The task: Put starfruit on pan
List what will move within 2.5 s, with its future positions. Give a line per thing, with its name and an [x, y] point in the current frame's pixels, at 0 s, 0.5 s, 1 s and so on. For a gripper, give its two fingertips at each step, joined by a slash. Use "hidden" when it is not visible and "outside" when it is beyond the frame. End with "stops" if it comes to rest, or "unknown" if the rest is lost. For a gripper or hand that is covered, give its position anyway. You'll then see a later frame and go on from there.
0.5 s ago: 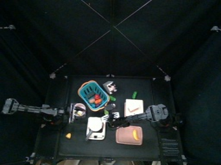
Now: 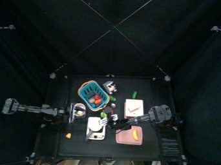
green starfruit: [104, 115] [98, 121] [98, 122] stops
robot's right gripper: [100, 119]/[106, 116] [95, 124]/[101, 120] stops

